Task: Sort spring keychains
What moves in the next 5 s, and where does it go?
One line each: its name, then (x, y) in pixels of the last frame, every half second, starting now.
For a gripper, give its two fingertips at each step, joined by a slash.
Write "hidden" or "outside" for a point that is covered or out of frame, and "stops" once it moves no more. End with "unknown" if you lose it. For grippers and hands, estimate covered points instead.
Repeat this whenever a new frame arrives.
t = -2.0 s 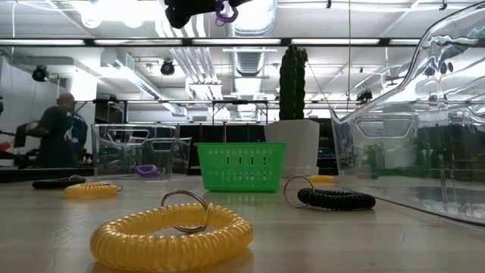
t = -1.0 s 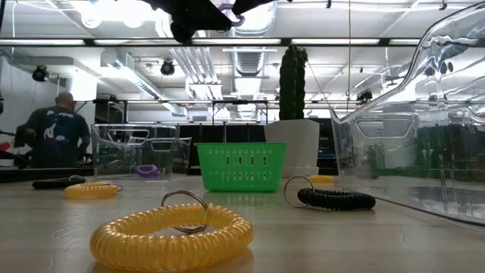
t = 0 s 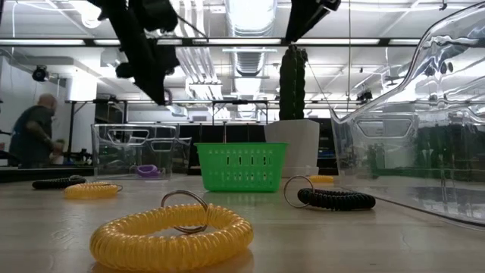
purple spring keychain: (163, 96) (156, 137) (150, 154) (149, 159) (135, 167) (130, 169) stops
robot's left gripper: (159, 102)/(160, 102) (151, 137)/(152, 137) (144, 151)/(145, 151) (143, 151)/(146, 151) (143, 149)/(147, 149) (167, 83)/(171, 81) (151, 29)/(154, 26) (151, 37)/(154, 34) (156, 45)/(159, 42) stops
robot's right gripper: (289, 41)/(293, 41) (290, 42)/(294, 43) (290, 42)/(294, 43) (290, 42)/(294, 43) (291, 42)/(295, 44) (332, 44)/(337, 42) (376, 89)/(382, 86) (385, 125)/(397, 123) (375, 147)/(391, 145) (372, 162)/(388, 160) (373, 172)/(389, 169)

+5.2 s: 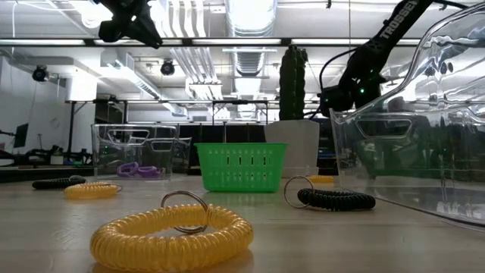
black spring keychain: (371, 173) (371, 173) (374, 173) (379, 172) (395, 161) (424, 103) hidden hidden hidden hidden hidden
robot's left gripper: (156, 46)/(159, 43) (156, 45)/(160, 42) (157, 45)/(160, 42) (157, 45)/(160, 41) (158, 44)/(161, 41) (158, 44)/(161, 41) (162, 52)/(165, 49) (166, 60)/(169, 57) stops
robot's right gripper: (374, 176)/(390, 172) (368, 163)/(383, 160) (376, 179)/(391, 175) (391, 181)/(401, 177) (404, 168)/(405, 168) (382, 107)/(382, 108) outside outside outside outside (449, 45)/(449, 46)

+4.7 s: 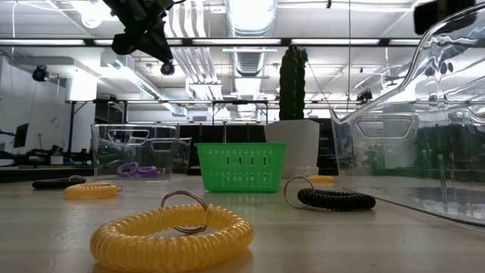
black spring keychain: hidden hidden (457, 153) (451, 160) (441, 172) (430, 184) stops
robot's left gripper: (166, 60)/(169, 57) (166, 60)/(169, 57) (166, 60)/(169, 57) (166, 60)/(169, 57) (164, 61)/(167, 59) (163, 62)/(166, 59) (168, 56)/(171, 52) (173, 22)/(173, 16) (124, 81)/(127, 76) (41, 157)/(47, 156) (63, 160)/(69, 160)
robot's right gripper: outside (447, 85)/(447, 86) (451, 139)/(452, 139) (440, 148)/(441, 148) (441, 152)/(442, 152) (436, 151)/(442, 153) (363, 52)/(364, 57) (371, 26)/(372, 31) (375, 18)/(375, 23) stops

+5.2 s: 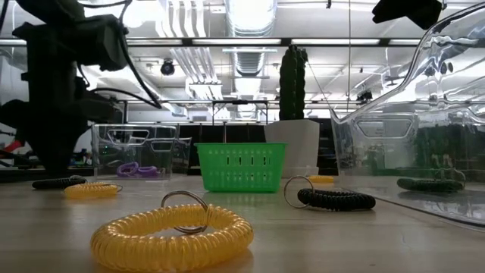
black spring keychain: (59, 183) (63, 183) (63, 183) (88, 164) (159, 97) (234, 26) hidden hidden hidden hidden hidden
robot's left gripper: (57, 169)/(63, 169) (55, 181)/(61, 181) (56, 182)/(61, 182) (75, 170)/(76, 170) (165, 82)/(165, 82) (225, 26)/(225, 26) outside outside outside outside outside
robot's right gripper: (374, 15)/(374, 20) (374, 14)/(374, 20) (374, 14)/(374, 20) (373, 13)/(373, 19) outside/(366, 7) outside outside/(326, 11) outside/(324, 13) outside/(319, 9) outside/(318, 6) outside

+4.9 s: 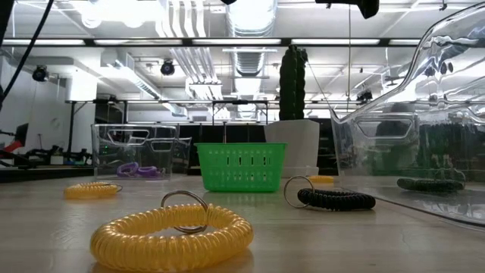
robot's right gripper: outside/(315, 0) outside outside outside outside outside outside outside/(324, 5) outside/(327, 5) outside/(326, 16) outside/(325, 8)

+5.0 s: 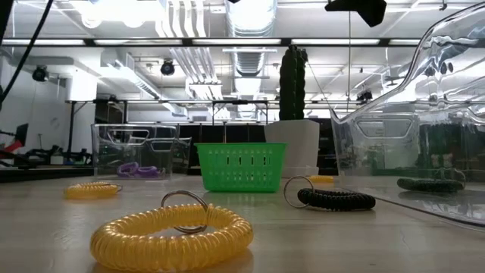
robot's left gripper: outside outside outside outside outside outside outside outside (240, 30)/(244, 25) (177, 77)/(182, 78) (134, 77)/(141, 76)
robot's right gripper: outside/(325, 8) outside outside outside outside outside outside outside outside outside (434, 52)/(433, 54)

